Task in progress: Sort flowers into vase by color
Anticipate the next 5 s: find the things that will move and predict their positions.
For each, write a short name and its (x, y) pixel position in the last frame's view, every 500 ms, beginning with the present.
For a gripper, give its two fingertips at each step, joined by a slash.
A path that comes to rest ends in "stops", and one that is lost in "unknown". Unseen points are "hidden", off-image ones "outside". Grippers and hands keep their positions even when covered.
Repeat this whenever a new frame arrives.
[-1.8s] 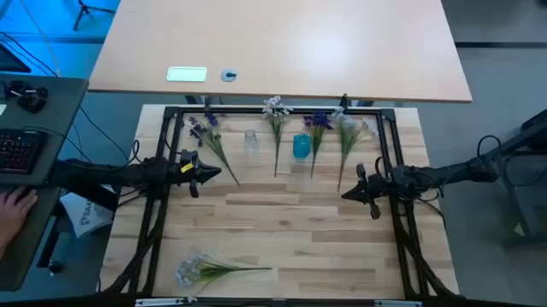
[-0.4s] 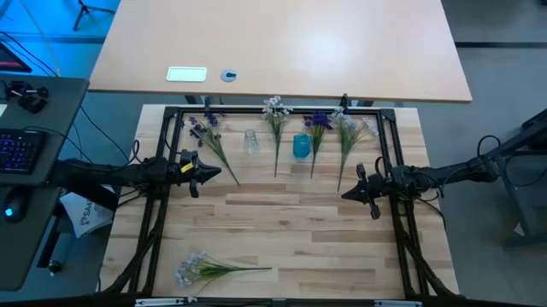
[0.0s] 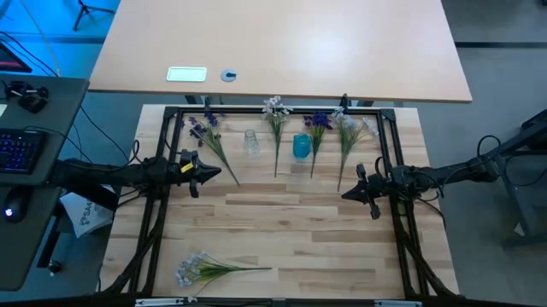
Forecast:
pale blue flower bunch: (350, 139) (350, 139) (350, 139) (350, 139) (350, 139) (350, 139) (350, 139) (348, 139) (352, 123) (324, 93) (311, 84)
robot's right gripper: (342, 197)/(342, 197) (342, 197)/(342, 197) (342, 197)/(342, 197) (352, 165)/(352, 165) (337, 146)/(337, 146) (341, 160)/(351, 160) (338, 154)/(350, 155) (340, 155)/(350, 155) (349, 143)/(349, 143) (328, 118)/(328, 118) (295, 110)/(295, 110)

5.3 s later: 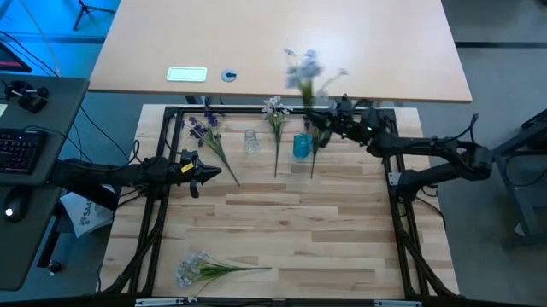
pale blue flower bunch: (308, 82) (320, 84) (305, 88) (305, 97) (311, 117) (305, 113) (295, 112) stops
robot's left gripper: (221, 171)/(221, 171) (221, 171)/(221, 171) (221, 171)/(221, 171) (221, 171)/(221, 171) (221, 171)/(221, 171) (221, 171)/(221, 171) (221, 167)/(221, 167) (220, 152)/(220, 153) (251, 175)/(254, 181) (276, 176)/(282, 181) (275, 163)/(281, 165)
robot's right gripper: (306, 110)/(306, 110) (311, 108)/(311, 108) (300, 112)/(300, 112) (302, 118)/(304, 115) (313, 137)/(318, 126) (336, 158)/(342, 150) (332, 186)/(336, 182) (323, 168)/(325, 164) (323, 161)/(327, 157) stops

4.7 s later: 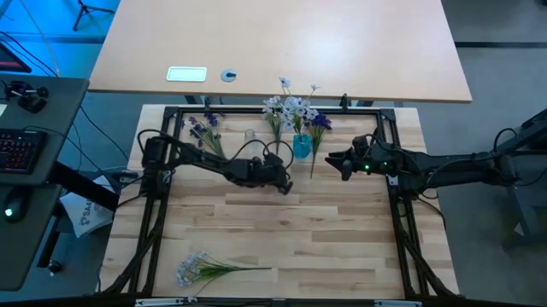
white flower bunch: (276, 126) (276, 126) (271, 154) (266, 182) (262, 211) (261, 215) (260, 219) (260, 218) (261, 210) (249, 165) (267, 159)
dark purple flower bunch: (317, 136) (317, 136) (318, 139) (319, 143) stops
robot's left gripper: (277, 170)/(284, 174) (277, 164)/(282, 166) (262, 182)/(262, 182) (236, 191)/(236, 191) (219, 204)/(219, 204) (209, 206)/(209, 206) (223, 216)/(222, 224) (232, 218)/(232, 231) (237, 218)/(237, 218) (242, 183)/(242, 183) (263, 185)/(263, 185)
robot's right gripper: (325, 159)/(329, 155) (325, 160)/(328, 157) (325, 162)/(328, 158) (325, 164)/(328, 160) (324, 194)/(323, 190) (302, 201)/(301, 198) (291, 204)/(293, 199) (312, 215)/(316, 207) (319, 215)/(323, 207) (327, 209)/(331, 201) (332, 191)/(338, 184)

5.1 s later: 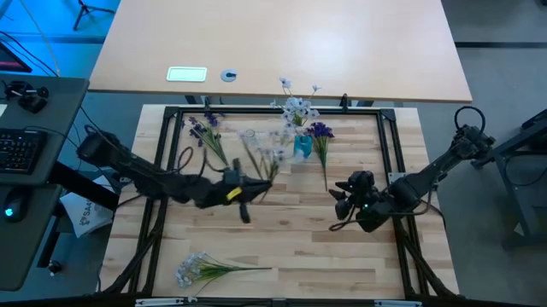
white flower bunch: (272, 160) (294, 160) (307, 159) (308, 156) (308, 155) (317, 154) (337, 152) (357, 149) (347, 132) (337, 115) (331, 119)
robot's left gripper: (273, 183)/(273, 183) (300, 189)/(300, 189) (302, 183)/(302, 183) (302, 182)/(302, 182) (302, 181)/(302, 181) (302, 180)/(302, 181) (285, 179)/(286, 187) (250, 186)/(252, 192) (247, 178)/(248, 184) (247, 176)/(249, 181) (244, 173)/(246, 178)
robot's right gripper: (329, 190)/(335, 184) (314, 184)/(316, 177) (300, 186)/(303, 174) (295, 187)/(297, 175) (291, 185)/(293, 173) (292, 179)/(292, 177) (309, 168)/(309, 167) (339, 163)/(339, 163) (333, 140)/(333, 140) (314, 122)/(314, 122) (308, 127)/(309, 125)

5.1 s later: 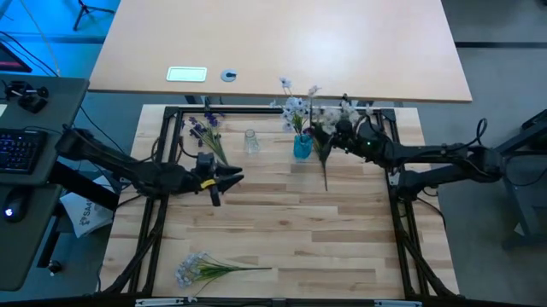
white flower bunch: (330, 120) (315, 133) stops
pale blue flower bunch: (212, 270) (212, 270) (212, 270) (212, 270) (212, 270) (212, 270) (212, 270) (212, 270) (212, 270) (235, 249) (264, 223)
robot's left gripper: (242, 170)/(243, 176) (231, 156)/(233, 162) (228, 153)/(231, 159) (226, 225)/(225, 232) (221, 243)/(220, 250) (217, 219)/(215, 227) (219, 215)/(218, 223) (220, 212)/(220, 220) (226, 211)/(226, 218) (231, 212)/(231, 220) (207, 165)/(206, 173)
robot's right gripper: (308, 129)/(311, 124) (308, 138)/(317, 125) (329, 138)/(336, 128) (324, 172)/(321, 163) (293, 232)/(291, 214) (257, 269)/(258, 247) (237, 279)/(237, 257) (239, 275)/(238, 254) (239, 276)/(236, 261) (246, 261)/(246, 259) (301, 225)/(301, 225)

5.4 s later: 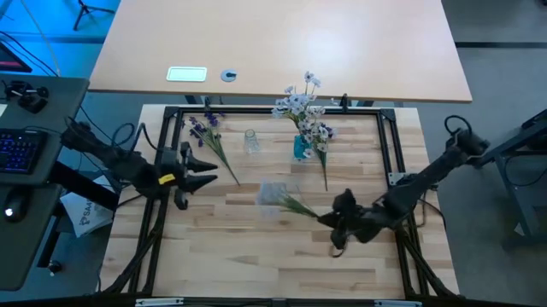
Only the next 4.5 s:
pale blue flower bunch: (287, 202) (273, 162) (237, 147) (221, 146) (219, 147) (219, 148) (209, 138) (212, 134) (244, 130) (260, 114)
robot's left gripper: (218, 168)/(217, 176) (242, 178)/(243, 186) (258, 161)/(259, 172) (258, 157)/(259, 171) (256, 159)/(256, 165) (258, 158)/(259, 166) (252, 151)/(252, 151) (233, 141)/(233, 141) (273, 142)/(273, 142) (286, 127)/(286, 127)
robot's right gripper: (318, 219)/(318, 219) (296, 181)/(296, 181) (266, 170)/(266, 170) (253, 166)/(253, 166) (256, 166)/(256, 166) (256, 169)/(256, 169) (263, 165)/(265, 157) (316, 141)/(321, 123) (312, 144)/(319, 127) (311, 145)/(317, 129)

